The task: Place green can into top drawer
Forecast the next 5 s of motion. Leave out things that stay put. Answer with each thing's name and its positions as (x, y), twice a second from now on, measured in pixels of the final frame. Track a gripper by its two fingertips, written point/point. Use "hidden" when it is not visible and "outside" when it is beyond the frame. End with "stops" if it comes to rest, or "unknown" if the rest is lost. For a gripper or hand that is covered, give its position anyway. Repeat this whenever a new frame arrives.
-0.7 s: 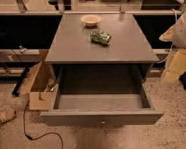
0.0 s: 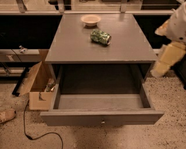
green can: (101, 38) (101, 38) (101, 38) (101, 38) (101, 38) (101, 38) (99, 37) (96, 38) (102, 38) (108, 39) (107, 42)
robot gripper with yellow fingers: (154, 74)/(155, 32) (141, 65)/(147, 28) (128, 55)/(138, 24) (113, 46)/(127, 20) (99, 42)/(113, 21) (90, 42)/(102, 24) (89, 44)/(99, 27) (92, 45)/(99, 33) (101, 46)/(106, 36) (108, 47)/(113, 36) (108, 51)/(113, 39)

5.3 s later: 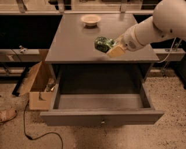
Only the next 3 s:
green can: (108, 46) (108, 65) (108, 79) (106, 82) (105, 82) (105, 86) (105, 89)
robot gripper with yellow fingers: (108, 55)/(115, 42) (109, 75)/(115, 60) (109, 88)/(114, 74) (107, 90)/(112, 78) (104, 89)/(110, 79) (102, 91)/(110, 79) (100, 93)/(109, 80)

